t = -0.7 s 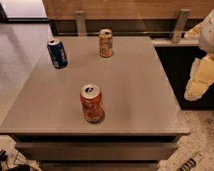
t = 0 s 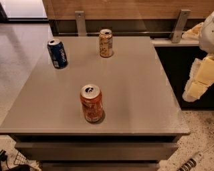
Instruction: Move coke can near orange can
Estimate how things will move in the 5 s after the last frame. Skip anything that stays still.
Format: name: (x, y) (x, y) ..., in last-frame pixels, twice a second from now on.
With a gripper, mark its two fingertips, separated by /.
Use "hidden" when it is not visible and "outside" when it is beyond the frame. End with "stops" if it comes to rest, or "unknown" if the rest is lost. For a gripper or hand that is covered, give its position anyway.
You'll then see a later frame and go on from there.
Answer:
robot gripper: (183, 36)/(186, 98) (168, 48)/(168, 105) (153, 60)/(151, 112) (145, 63)/(141, 115) (136, 66)/(132, 118) (128, 70)/(122, 121) (119, 72)/(113, 121) (112, 73)/(105, 123) (102, 78)/(96, 122) (94, 83)/(88, 117) (92, 88)/(86, 110)

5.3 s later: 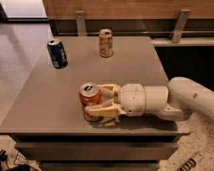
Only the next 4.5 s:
red coke can: (91, 102) (92, 96) (101, 83) (113, 66) (125, 50) (131, 45) (133, 45) (130, 46) (129, 46) (127, 46)
robot gripper: (92, 88)/(86, 109) (93, 83)/(88, 103) (102, 71)/(97, 89) (113, 56)/(109, 71) (125, 42)/(121, 52) (130, 38)/(127, 48) (132, 39)/(129, 47) (129, 39)/(126, 48) (127, 39)/(124, 48) (126, 39)/(122, 50)

